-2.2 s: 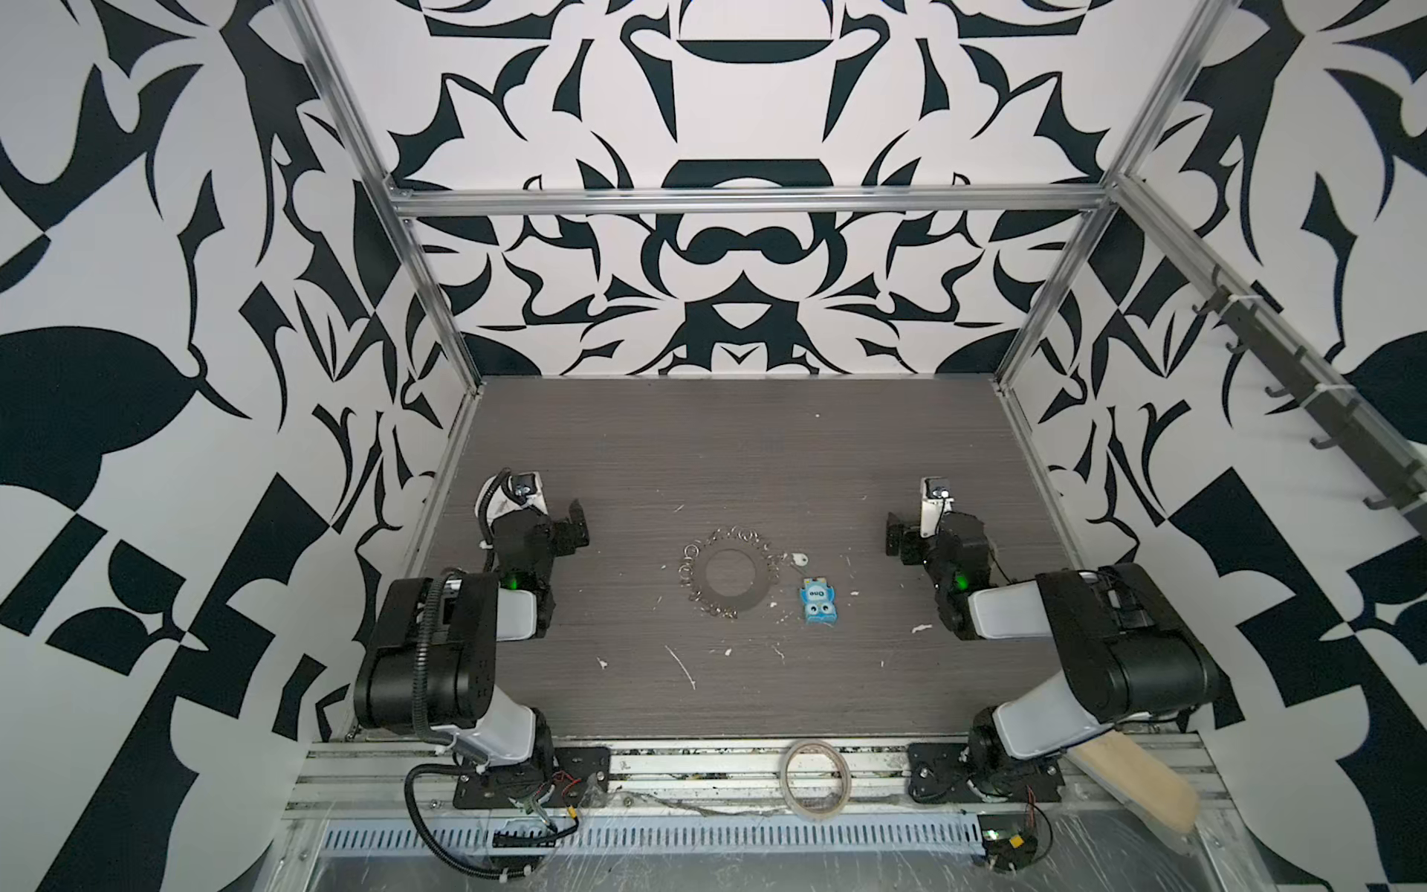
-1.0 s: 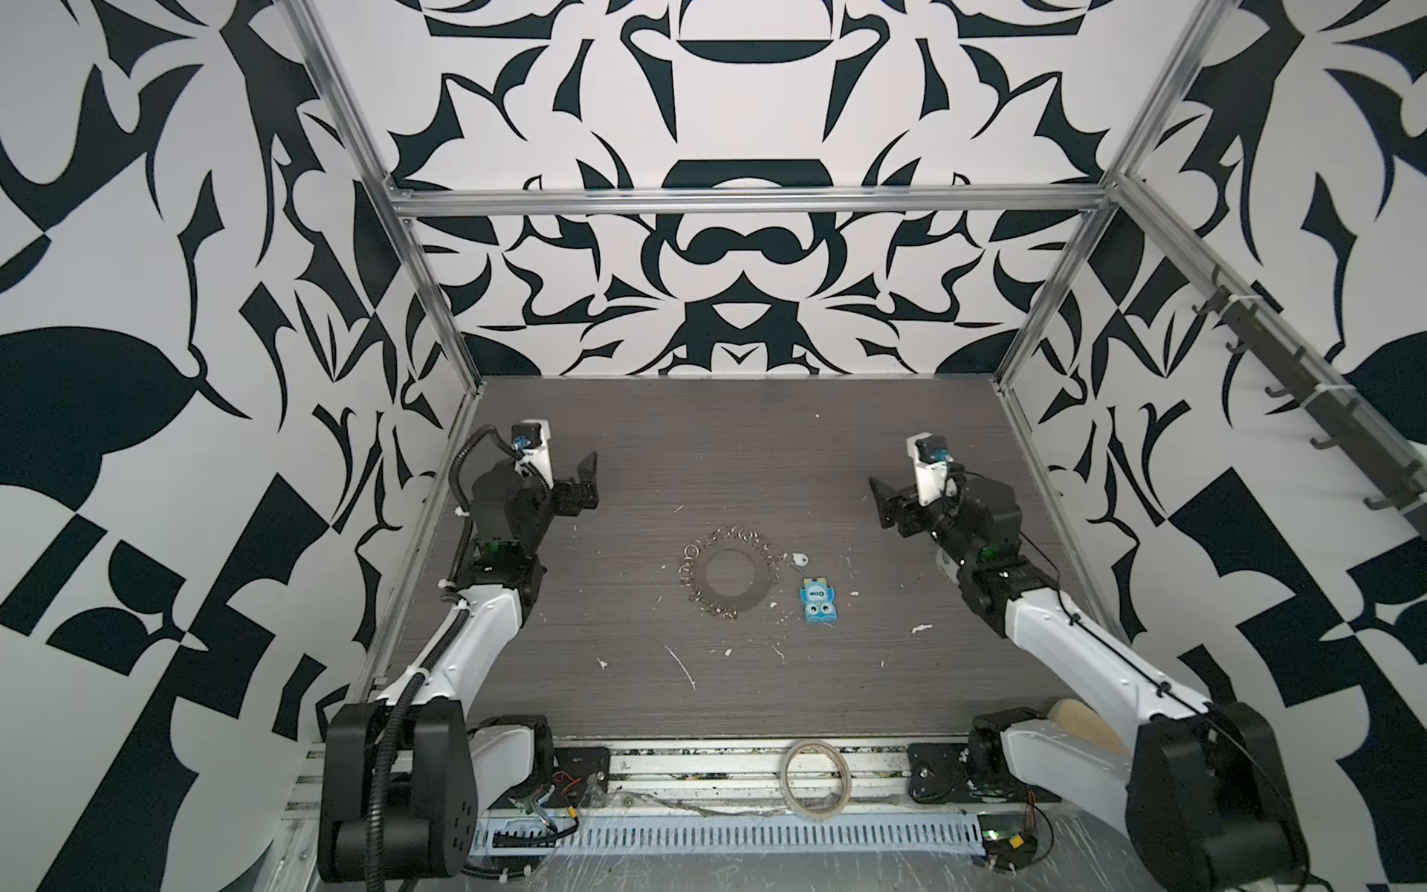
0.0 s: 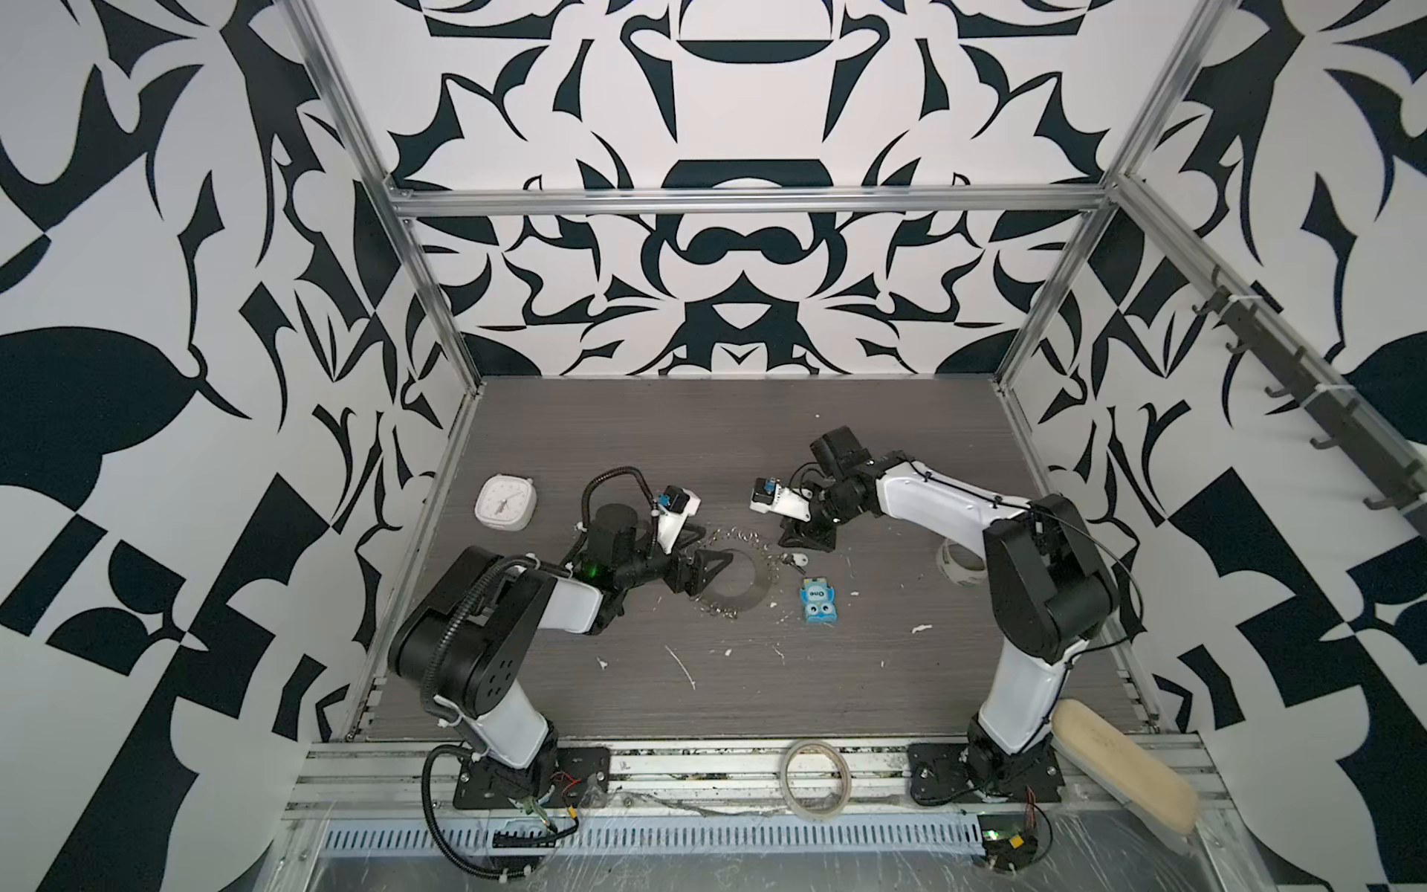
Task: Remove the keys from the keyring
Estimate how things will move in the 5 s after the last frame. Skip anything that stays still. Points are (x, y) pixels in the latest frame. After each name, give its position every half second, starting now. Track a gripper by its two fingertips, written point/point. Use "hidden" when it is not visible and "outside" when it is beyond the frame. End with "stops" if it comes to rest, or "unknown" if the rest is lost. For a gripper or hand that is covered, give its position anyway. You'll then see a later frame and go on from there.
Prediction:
large metal keyring disc with small rings: (729, 573) (729, 573) (729, 573) (729, 573) (727, 569) (742, 557) (755, 545) (729, 527) stops
small silver key: (798, 560) (798, 560) (798, 560) (798, 560) (783, 551) (767, 535) (759, 519) (747, 506) (739, 500) stops
robot's left gripper: (706, 530)/(731, 556) (707, 531)/(731, 554) (707, 532)/(730, 555) (707, 533)/(730, 556) (712, 521)/(731, 551) (699, 497)/(714, 528) (704, 492)/(715, 523) (710, 493)/(715, 521) (711, 491)/(714, 510) (711, 486)/(714, 501) (708, 483)/(710, 497)
robot's right gripper: (781, 545)/(783, 528) (777, 556)/(777, 542) (775, 562)/(774, 553) (775, 559)/(775, 558) (767, 544)/(767, 544) (764, 531)/(764, 531) (761, 504)/(761, 504) (746, 495)/(746, 495) (739, 486)/(739, 486) (729, 490)/(729, 490) (730, 499)/(730, 499)

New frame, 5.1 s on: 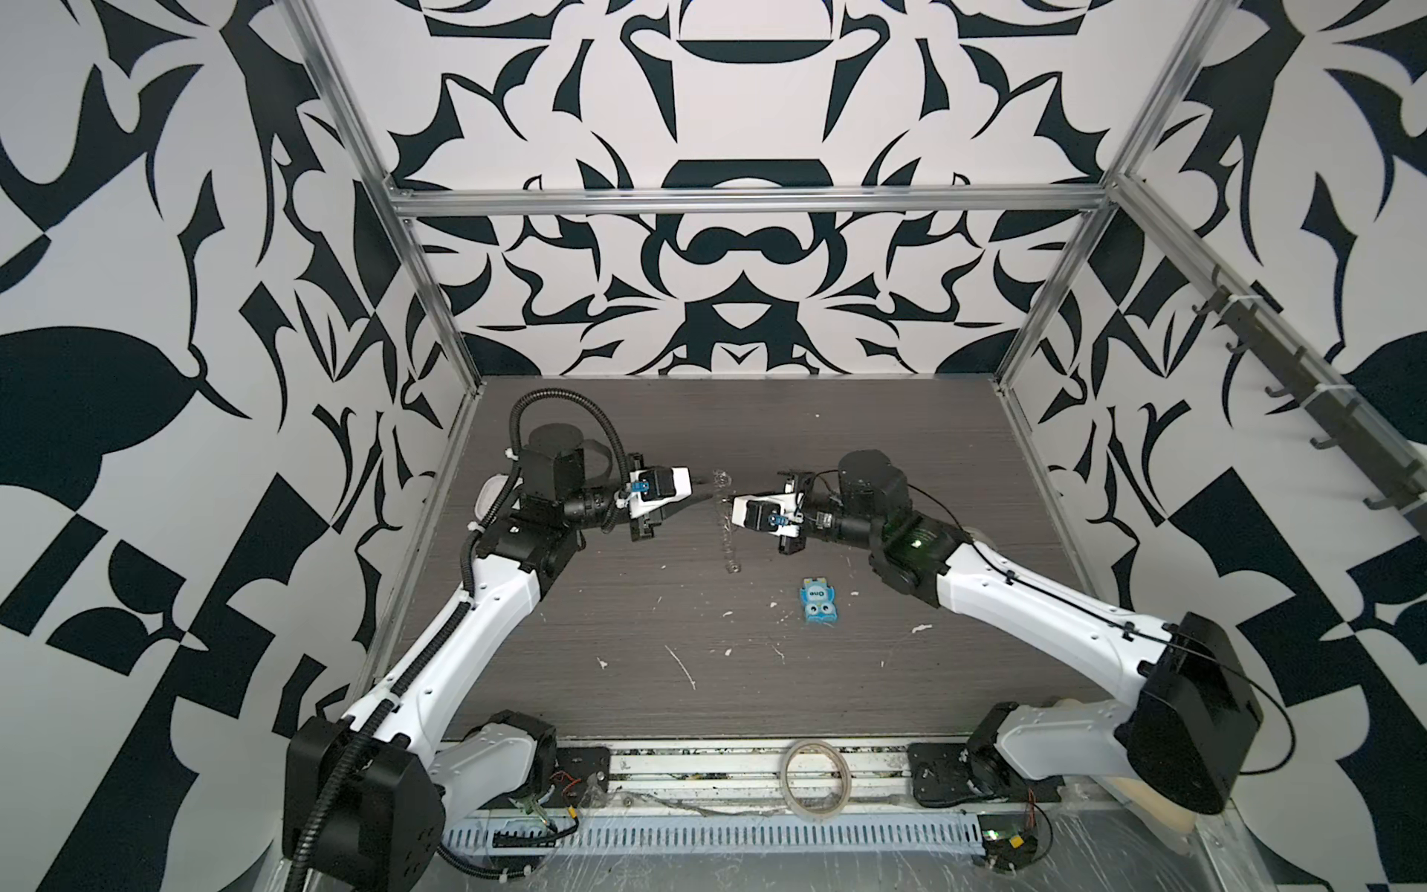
large metal keyring disc with small rings: (727, 522) (721, 526) (716, 531) (717, 523) (722, 506) (730, 489) (722, 499) stops
small silver key: (734, 504) hidden hidden hidden (734, 479) (737, 469) (735, 473) (732, 477) (733, 476) (731, 484) (727, 487)
robot's left gripper: (708, 480)/(710, 494) (718, 489)/(719, 502) (723, 493)/(723, 504) (724, 499)/(724, 499) (716, 472)/(716, 472) (722, 454)/(722, 454) (722, 456)/(722, 456) (722, 457)/(722, 457) (717, 446)/(718, 473) (712, 449)/(714, 474) (719, 467)/(720, 483)
robot's right gripper: (731, 498)/(731, 498) (729, 497)/(729, 497) (727, 499)/(727, 499) (728, 498)/(728, 498) (758, 469)/(763, 451) (752, 459)/(755, 441) (731, 456)/(732, 444) (728, 466)/(729, 456) stops

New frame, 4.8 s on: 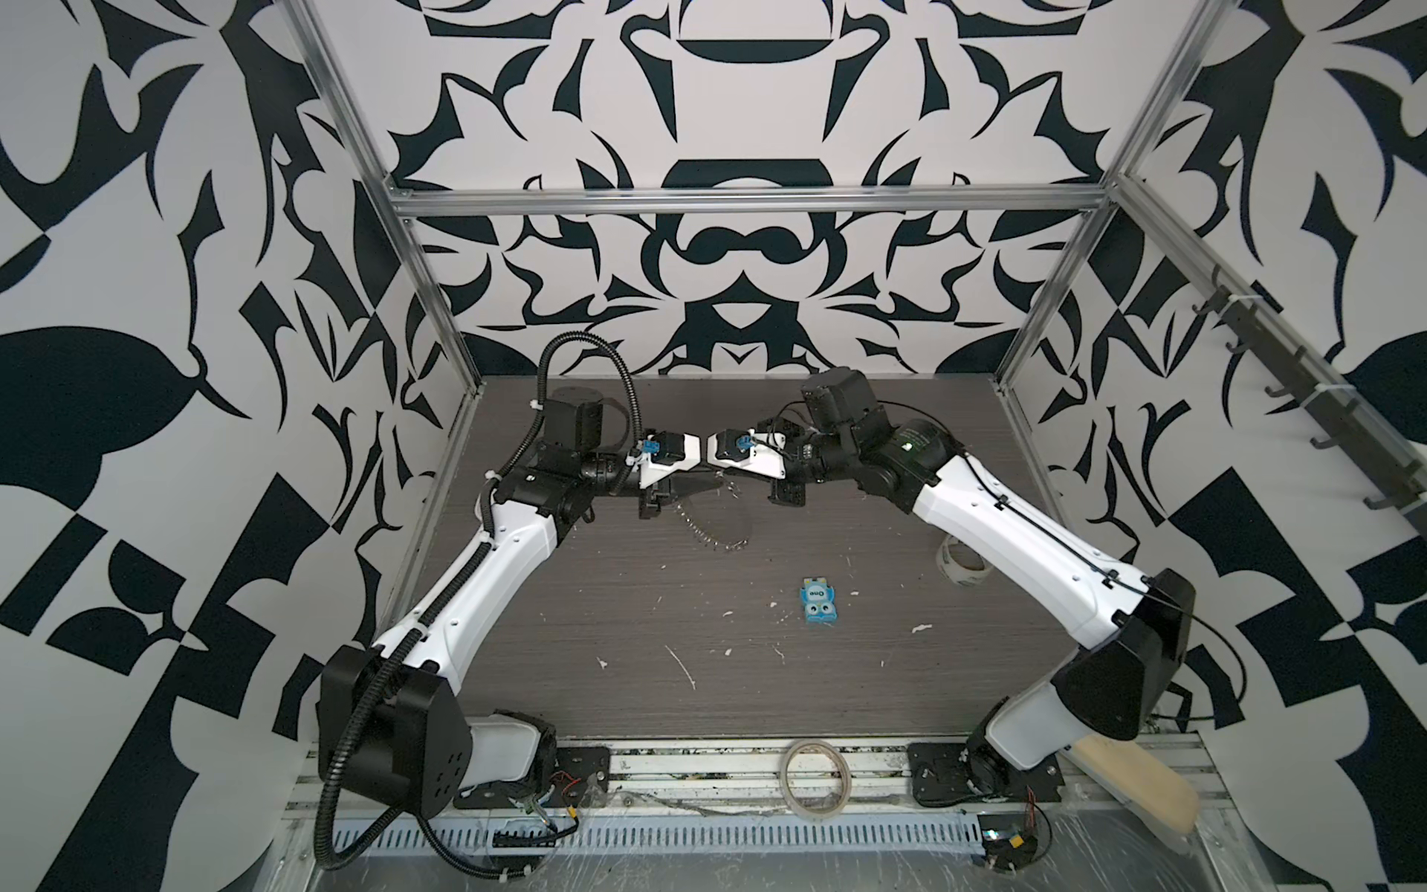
robot's left gripper: (720, 468)/(720, 482) (718, 465)/(720, 479) (719, 468)/(719, 473) (718, 471)/(718, 471) (719, 472)/(719, 472) (719, 456)/(719, 456) stops
robot's right gripper: (728, 469)/(728, 469) (728, 468)/(728, 468) (728, 469)/(728, 469) (728, 468)/(728, 468) (743, 460)/(749, 434) (761, 461)/(766, 442) (754, 465)/(761, 441) (716, 484)/(729, 450) (727, 471)/(729, 465) (741, 464)/(741, 463) (752, 458)/(752, 456)

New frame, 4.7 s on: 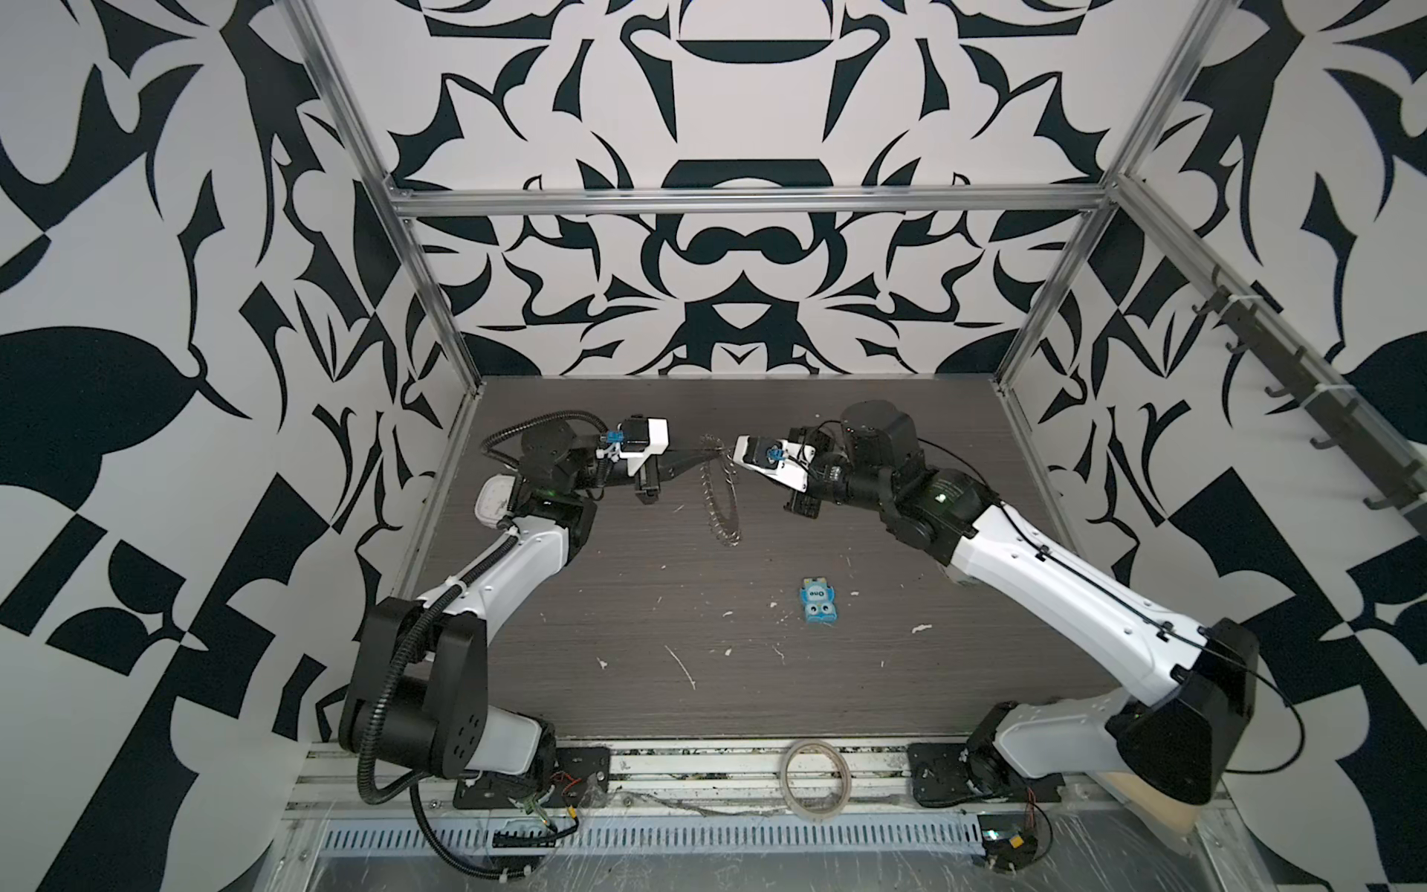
robot's right gripper: (748, 461)/(748, 460) (751, 458)/(751, 456) (745, 456)/(745, 454) (746, 457)/(746, 455) (738, 462)/(738, 460) (771, 452)/(774, 438) (743, 446)/(745, 434) (740, 457)/(741, 444) (738, 465)/(738, 446) stops

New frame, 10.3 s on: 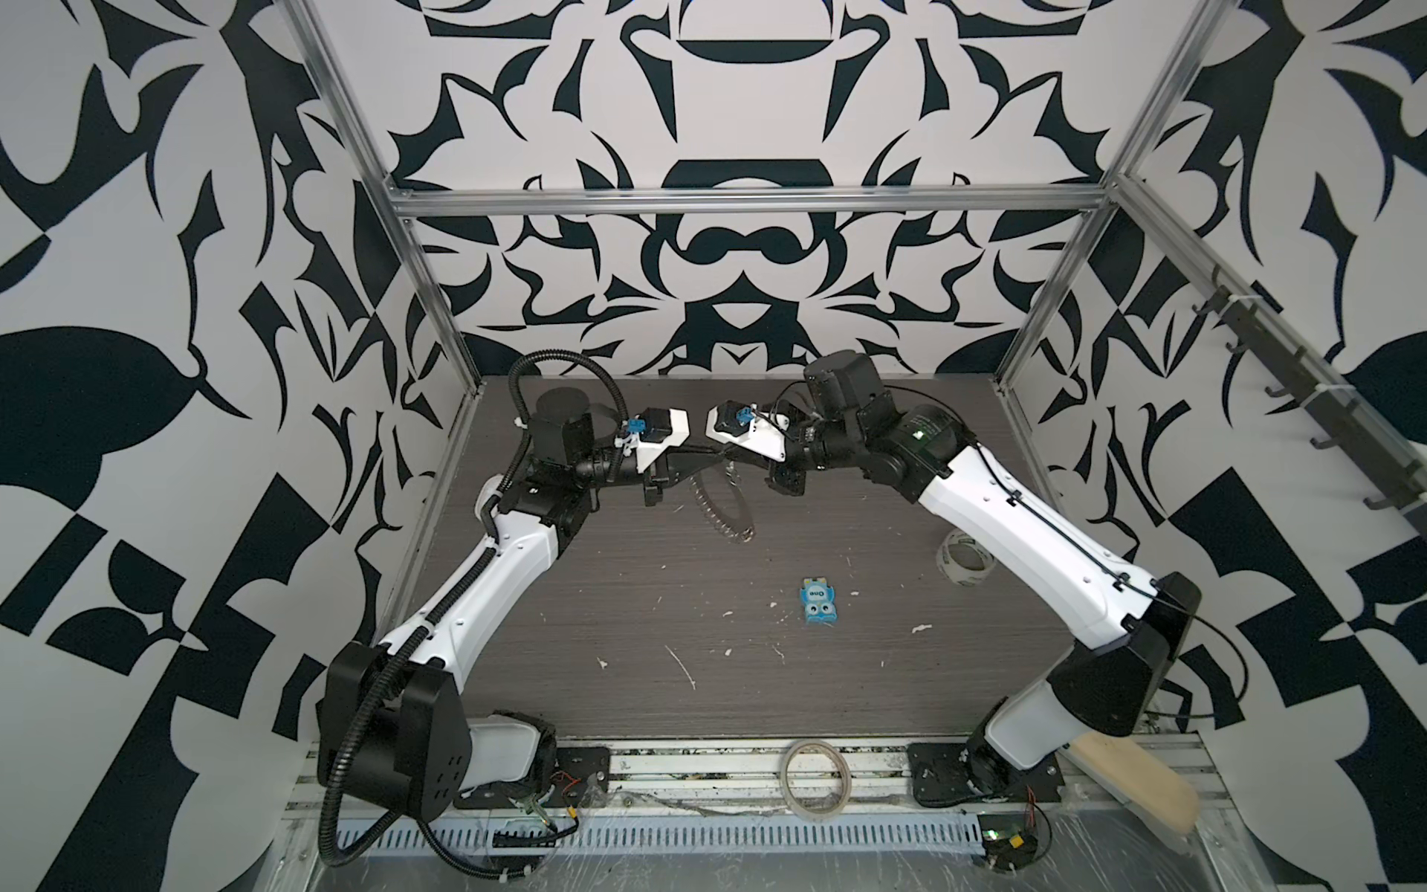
robot's left gripper: (721, 448)/(722, 456) (718, 453)/(718, 453) (705, 431)/(705, 431) (706, 431)/(706, 431) (706, 431)/(706, 431) (705, 430)/(705, 430) (705, 430)/(705, 430) (698, 410)/(701, 443) (689, 410)/(692, 430) (703, 427)/(705, 439) (699, 401)/(702, 416)
robot's right gripper: (727, 455)/(727, 455) (726, 461)/(728, 448) (765, 426)/(769, 411) (733, 429)/(736, 414) (719, 438)/(720, 429) (715, 436)/(716, 435) stops

